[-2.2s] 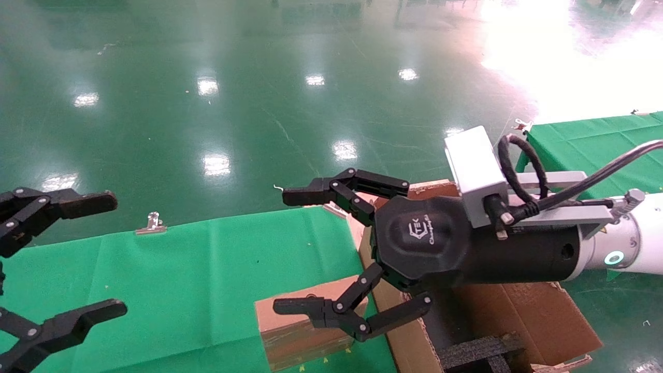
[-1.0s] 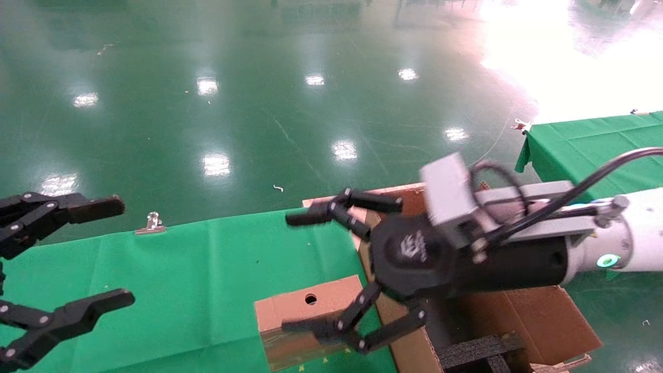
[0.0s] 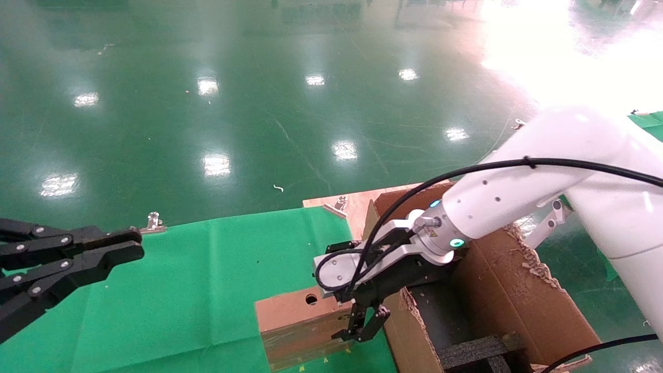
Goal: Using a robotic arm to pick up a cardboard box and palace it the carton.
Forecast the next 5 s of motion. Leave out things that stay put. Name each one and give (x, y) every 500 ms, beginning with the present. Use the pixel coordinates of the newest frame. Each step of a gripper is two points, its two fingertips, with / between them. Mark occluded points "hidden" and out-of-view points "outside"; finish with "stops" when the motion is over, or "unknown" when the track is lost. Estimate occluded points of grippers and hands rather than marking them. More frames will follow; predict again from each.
small brown cardboard box: (310, 322) (310, 322) (310, 321) (310, 317) (308, 264) (345, 179) (448, 193) (497, 221) (493, 229) (496, 259) (501, 254)
robot's left gripper: (63, 266)/(61, 249) (63, 261)/(62, 253) (62, 272)/(58, 243) (52, 297)/(45, 227) (40, 315)/(32, 218) stops
robot's right gripper: (333, 333)/(317, 284) (338, 328)/(320, 282) (336, 327)/(319, 286) (330, 320)/(320, 295) (324, 260)/(319, 245) (350, 165)/(347, 149) (470, 181)/(469, 166) (517, 219)/(517, 205) (513, 221)/(517, 210) (509, 240)/(518, 234) (510, 244)/(520, 240)

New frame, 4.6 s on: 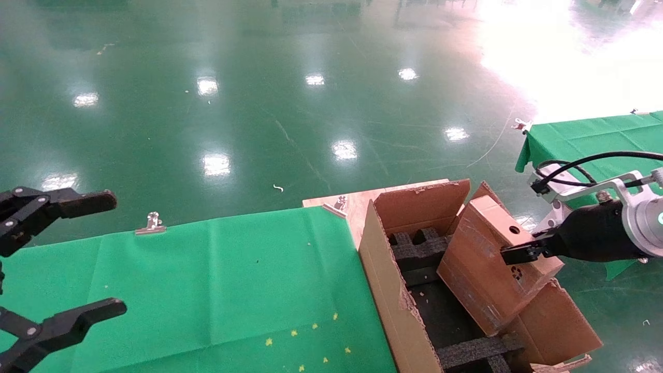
small brown cardboard box: (497, 265) (501, 252) (501, 261) (501, 270) (497, 279) (491, 287) (488, 290) (486, 294) (482, 298) (478, 301) (473, 305)
robot's right gripper: (508, 242)/(517, 237) (512, 244)/(522, 240) (521, 247)/(531, 244) (514, 255)/(523, 253) (501, 266)/(510, 264) (493, 282)/(501, 280) (488, 289)/(495, 287) (485, 296)/(493, 294) (483, 291)/(496, 288) (467, 253)/(493, 247) (406, 185)/(439, 177)

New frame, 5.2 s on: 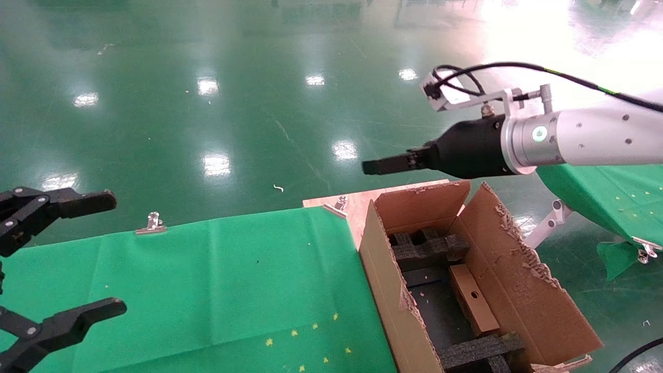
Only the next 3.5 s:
robot's right gripper: (381, 171)/(415, 162) (363, 177)/(396, 166) (329, 212)/(358, 192) (297, 247)/(319, 211) (276, 277)/(289, 218) (278, 300)/(281, 212) stops

